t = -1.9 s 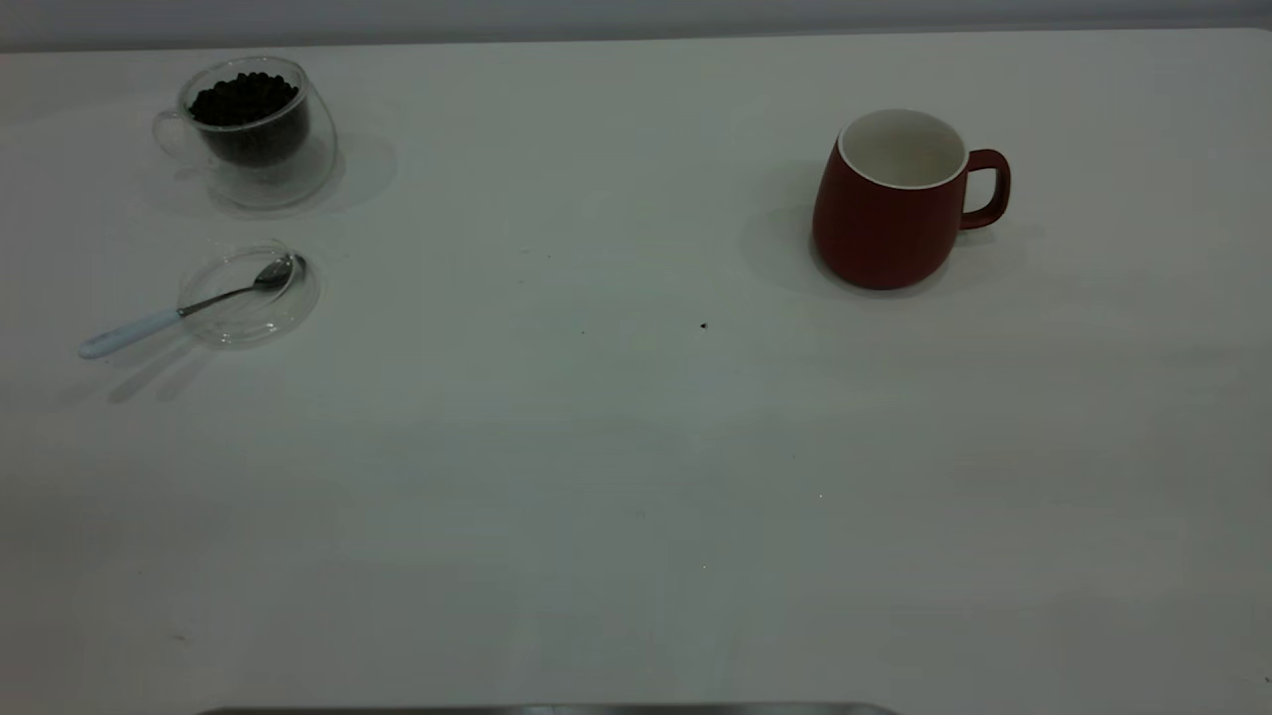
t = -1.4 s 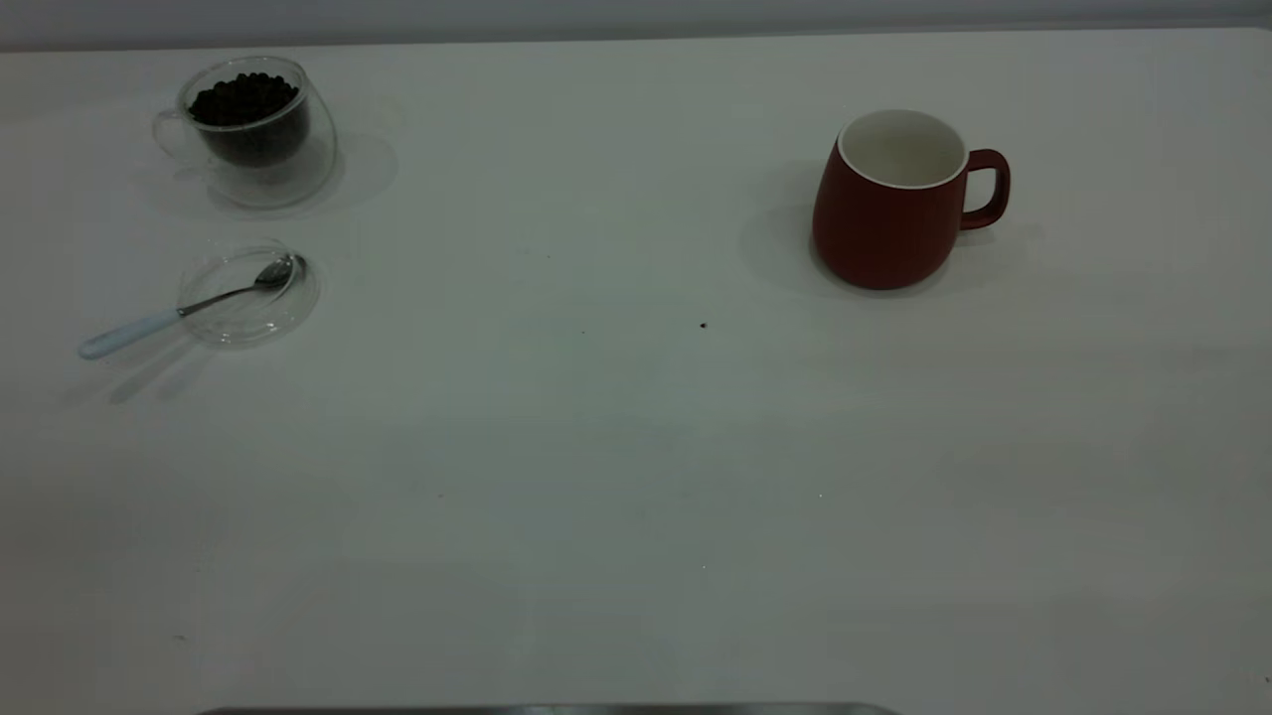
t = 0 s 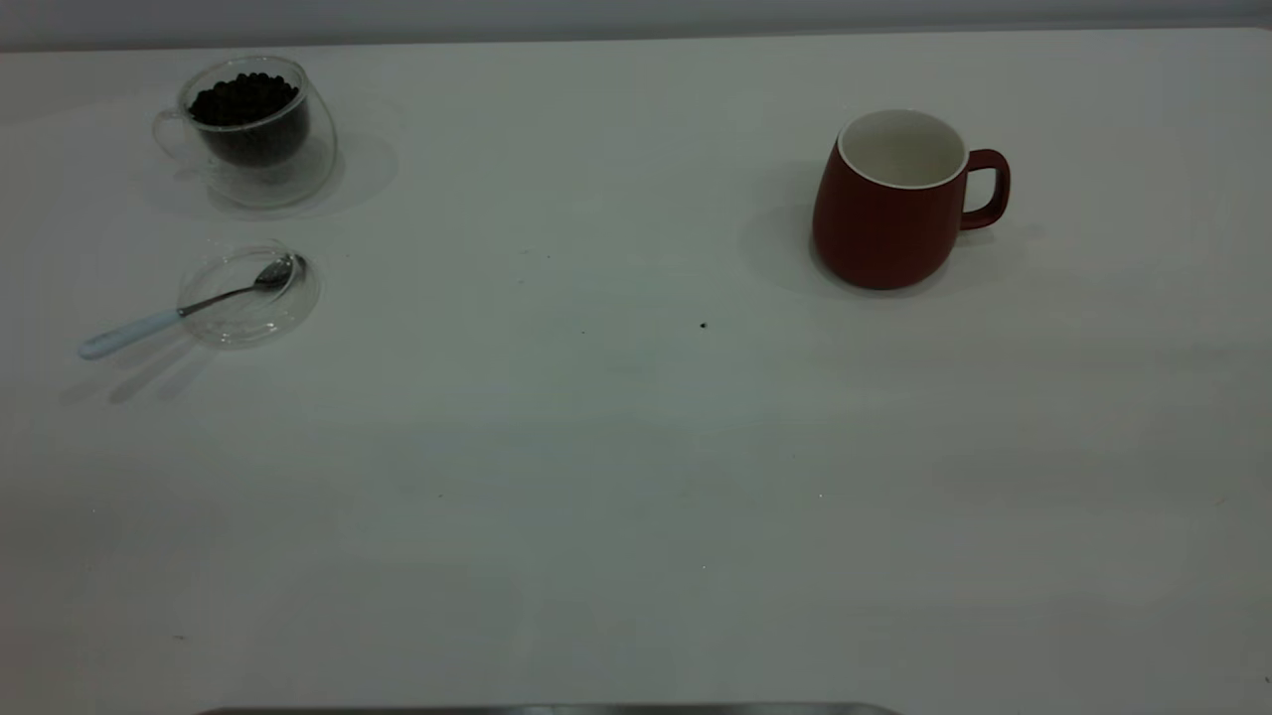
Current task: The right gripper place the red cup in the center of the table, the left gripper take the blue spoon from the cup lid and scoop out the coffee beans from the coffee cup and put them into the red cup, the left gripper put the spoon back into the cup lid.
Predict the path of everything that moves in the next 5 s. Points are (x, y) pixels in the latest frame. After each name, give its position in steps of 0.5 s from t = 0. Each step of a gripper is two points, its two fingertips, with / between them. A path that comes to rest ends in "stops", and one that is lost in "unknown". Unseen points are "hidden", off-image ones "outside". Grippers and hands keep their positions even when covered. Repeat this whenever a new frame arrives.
red cup: (900, 199) (900, 199) (900, 199) (900, 199) (900, 199) (804, 211) (690, 226) (579, 240) (554, 240) stops
right gripper: outside outside outside (1175, 142)/(1264, 144) (1041, 163)/(1117, 174) (907, 184)/(981, 194) (773, 205)/(848, 211) (647, 223)/(722, 227) (719, 197)/(791, 192) (759, 183)/(829, 173) outside

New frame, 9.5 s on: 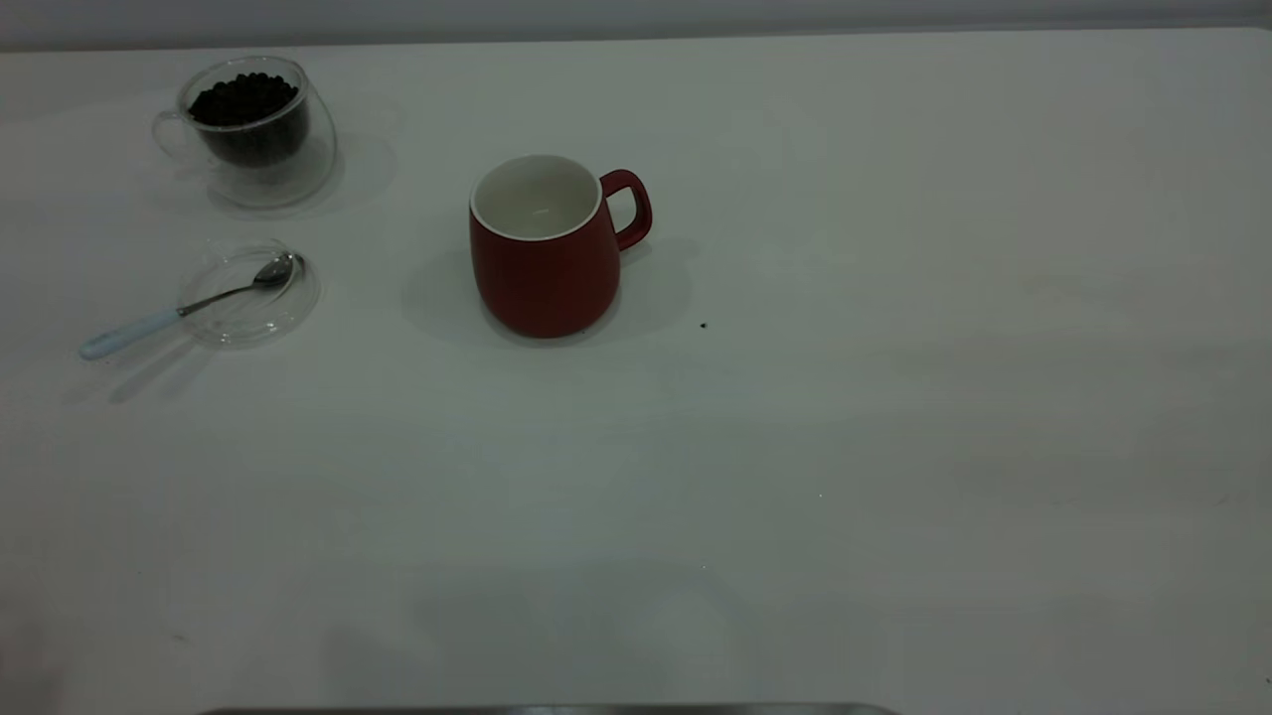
left gripper: outside outside outside outside outside outside outside (49, 338)/(24, 403) (79, 341)/(61, 404) (83, 335)/(65, 394) (116, 344)/(98, 402)

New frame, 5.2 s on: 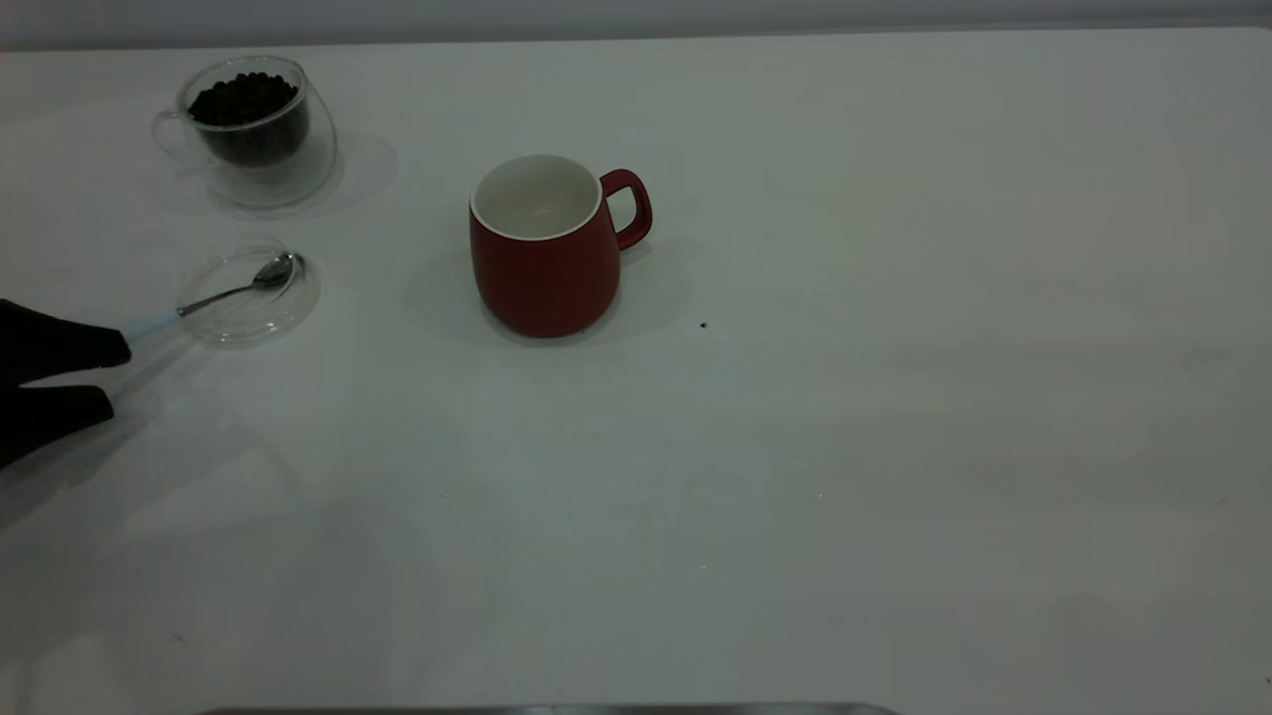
blue-handled spoon: (191, 308) (191, 308) (191, 308) (191, 308) (191, 302) (192, 289) (179, 263) (130, 170) (80, 44) (151, 61) (205, 89)
clear glass cup lid: (248, 294) (248, 294) (248, 294) (248, 294) (250, 292) (254, 287) (265, 287) stops
left gripper: (127, 348)/(109, 405) (126, 329)/(111, 385) (123, 324)/(110, 372) (121, 324)/(109, 367) (119, 322)/(112, 357) (117, 311)/(116, 339) (97, 278)/(96, 306) (74, 252)/(72, 282) outside (105, 56)/(97, 81) (129, 76)/(121, 101)

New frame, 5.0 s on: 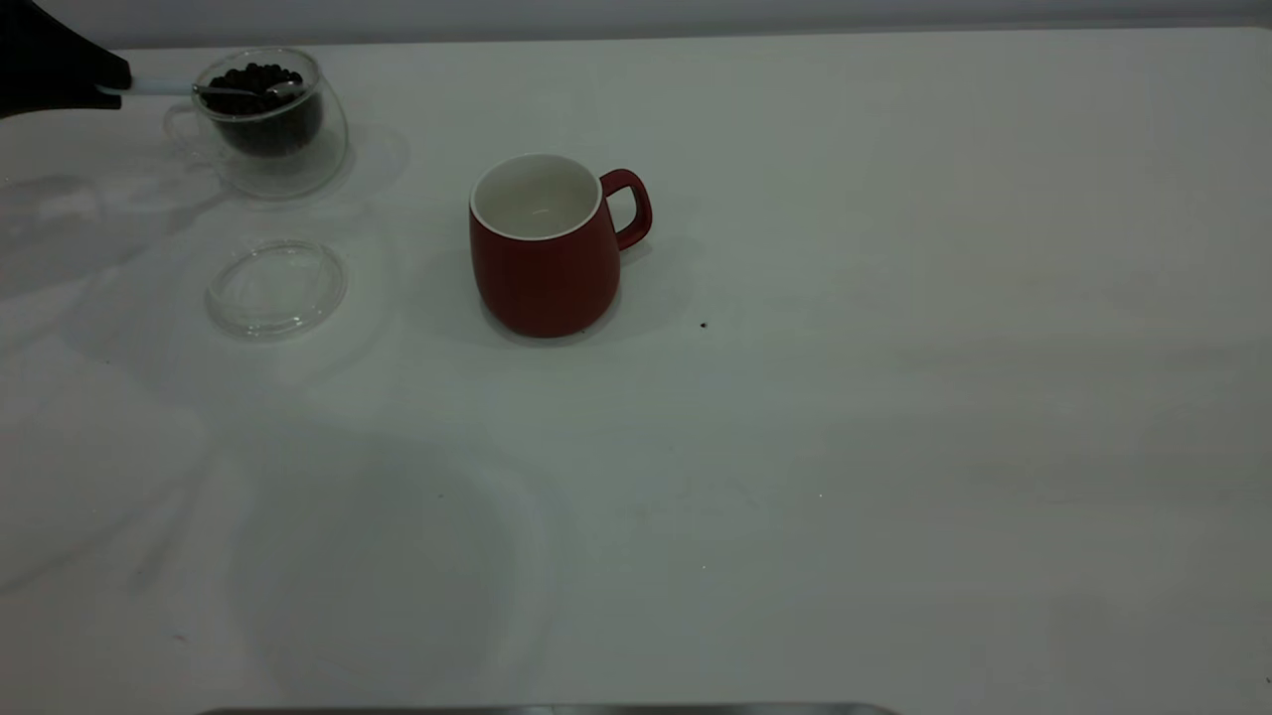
blue-handled spoon: (205, 89) (199, 95) (145, 97) (163, 97) (172, 88) (163, 79) (147, 75) (144, 84) (177, 93) (274, 93) (346, 99)
small portion of coffee beans: (262, 89) (262, 89) (256, 89) (260, 84) (265, 74) (258, 66) (244, 60) (246, 72) (276, 83) (374, 85) (447, 95)
left gripper: (129, 76)/(121, 101) (120, 81)/(112, 107) (60, 83)/(54, 111) (79, 90)/(76, 119) (86, 84)/(84, 115) (74, 76)/(73, 107) (55, 73)/(56, 104) (49, 82)/(51, 113) (89, 87)/(88, 119) (183, 85)/(179, 115) (256, 87)/(250, 117)

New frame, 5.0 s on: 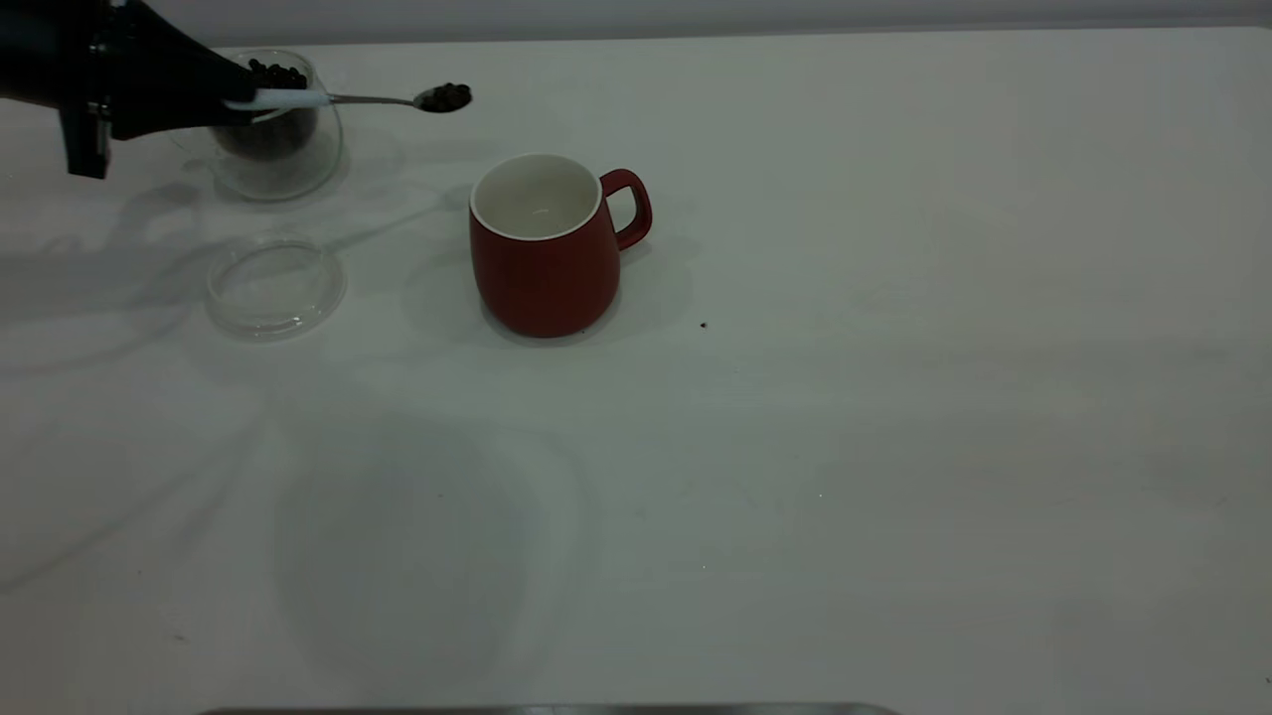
blue-handled spoon: (346, 99) (396, 105) (423, 116) (428, 126) (432, 125) (433, 123) (433, 120) (433, 110) (435, 110) (442, 131) (447, 146)
small portion of coffee beans: (447, 95) (499, 105) (528, 124) (535, 133) (539, 132) (541, 133) (541, 131) (543, 125) (545, 121) hidden hidden
left gripper: (256, 87)/(250, 117) (308, 87)/(300, 119) (332, 91)/(323, 122) (339, 102)/(328, 133) (343, 98)/(331, 131) (346, 95)/(332, 131) (345, 91)/(331, 127) (342, 80)/(328, 114) (341, 78)/(327, 111) (346, 96)/(330, 128) (350, 110)/(332, 140)

